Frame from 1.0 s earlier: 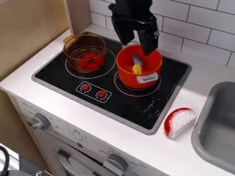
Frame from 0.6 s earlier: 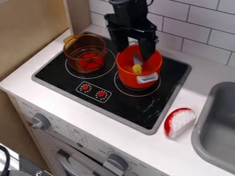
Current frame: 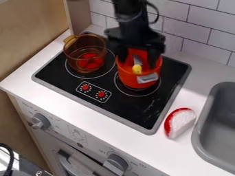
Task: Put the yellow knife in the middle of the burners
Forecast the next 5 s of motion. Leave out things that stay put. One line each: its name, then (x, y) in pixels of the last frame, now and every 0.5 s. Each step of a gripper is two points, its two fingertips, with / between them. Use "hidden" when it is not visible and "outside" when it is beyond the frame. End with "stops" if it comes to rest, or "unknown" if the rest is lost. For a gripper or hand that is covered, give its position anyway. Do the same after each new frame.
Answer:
yellow-handled toy knife: (137, 65) (137, 68) (138, 67) (140, 67) (142, 66) (149, 61) (151, 67) (155, 75) (151, 65) (132, 60) (105, 60)
red pot with gray handles: (139, 66) (139, 67) (140, 67) (142, 67) (143, 67) (147, 62) (150, 67) (156, 76) (158, 78) stops
black robot gripper: (122, 62)/(152, 67) (121, 69)/(150, 74) (125, 68)/(152, 73) (129, 68)/(154, 71) (132, 67)/(156, 69) (138, 63)/(158, 63) (143, 69)/(158, 70) (149, 77)/(161, 78) (146, 64)/(159, 67) (129, 57)/(142, 61) (103, 56)/(116, 62)

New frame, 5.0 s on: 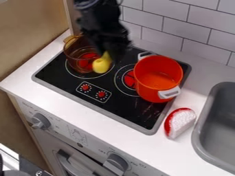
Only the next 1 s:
yellow-handled toy knife: (105, 60) (95, 79) (98, 92)
black robot gripper: (103, 56)/(116, 62) (94, 73)/(104, 78) (98, 86)/(108, 93)

